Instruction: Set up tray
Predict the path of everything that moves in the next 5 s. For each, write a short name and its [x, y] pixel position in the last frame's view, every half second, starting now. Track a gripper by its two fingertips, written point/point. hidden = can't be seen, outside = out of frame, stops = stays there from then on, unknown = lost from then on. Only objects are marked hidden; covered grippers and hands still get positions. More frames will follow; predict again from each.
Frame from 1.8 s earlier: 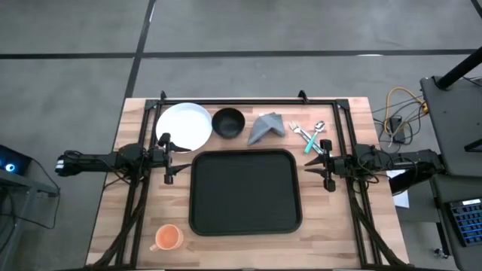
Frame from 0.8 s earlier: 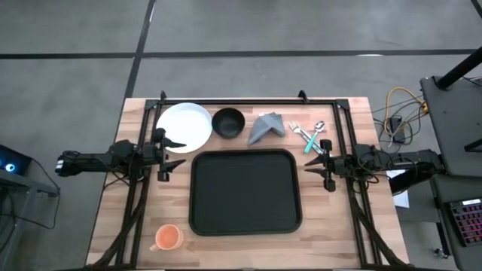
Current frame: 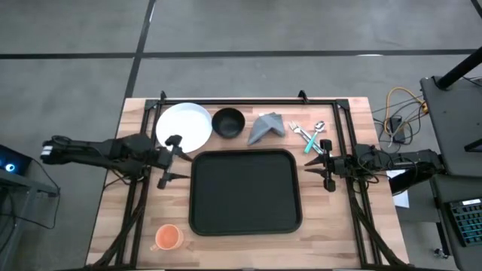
orange mug: [168, 237] [168, 237] [168, 237] [168, 237] hidden hidden hidden [178, 230] [191, 210] [200, 181] [202, 167]
robot's left gripper: [199, 164]/[195, 176] [201, 173]/[195, 185] [189, 191]/[185, 203] [175, 214]/[175, 227] [175, 218]/[176, 231] [173, 220]/[174, 232] [169, 226]/[169, 227] [170, 225]/[170, 225] [188, 198]/[188, 198] [196, 168]/[196, 168] [198, 152]/[198, 152]

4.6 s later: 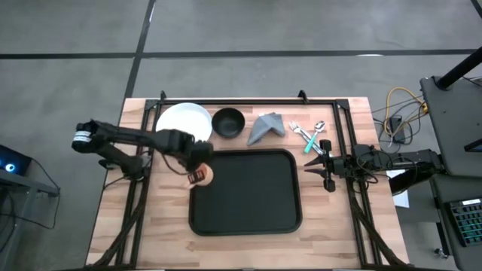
orange mug: [201, 175] [202, 165] [202, 160] stops
robot's left gripper: [197, 163]/[197, 163] [199, 152]/[199, 152] [200, 148]/[200, 148] [199, 146]/[199, 147] [196, 142]/[198, 148] [193, 138]/[195, 144] [185, 145]/[187, 151] [181, 146]/[184, 151] [185, 148]/[187, 153] stops

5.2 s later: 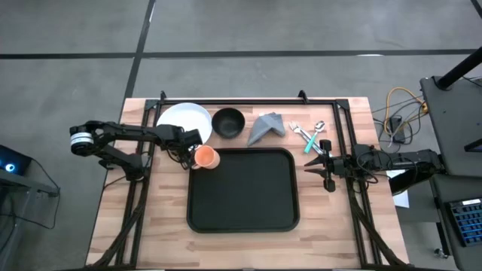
white plate: [184, 128] [184, 128] [181, 125] [174, 120] [186, 116] [207, 126] [232, 143] [249, 168] [248, 183] [236, 184] [232, 193]
robot's left gripper: [183, 148]/[186, 153] [184, 150]/[186, 152] [188, 149]/[188, 149] [188, 136]/[188, 136] [195, 132]/[195, 132] [204, 146]/[204, 146] [225, 168]/[225, 168] [239, 195]/[239, 195] [237, 215]/[237, 215] [231, 211]/[231, 211] [226, 220]/[226, 220]

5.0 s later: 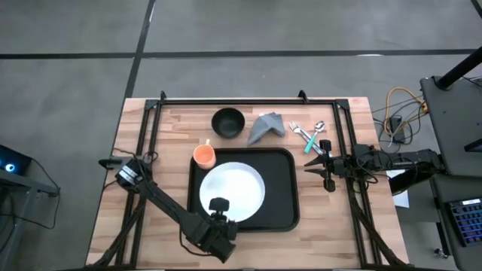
white plate: [232, 193] [227, 201] [214, 200] [211, 199] [211, 198] [211, 197] [218, 197] stops
robot's left gripper: [226, 220]/[226, 220] [218, 230]/[218, 230] [208, 233]/[208, 233] [204, 227]/[204, 229] [208, 227]/[207, 232] [208, 229]/[208, 229] [214, 227]/[214, 227] stops

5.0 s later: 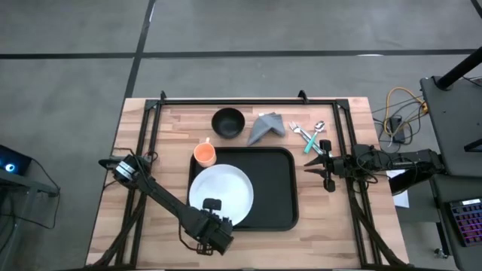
black bowl: [228, 123] [228, 123] [228, 123] [228, 123] [228, 123] [228, 123] [227, 122] [225, 121] [226, 122] [235, 133] [235, 154]
robot's left gripper: [216, 225]/[215, 228] [220, 213]/[219, 217] [230, 178]/[230, 181] [226, 146]/[226, 149] [224, 134]/[224, 137] [227, 132]/[227, 135] [226, 134]/[227, 137] [225, 136]/[225, 136] [228, 135]/[228, 135] [235, 149]/[235, 149] [235, 172]/[235, 172]

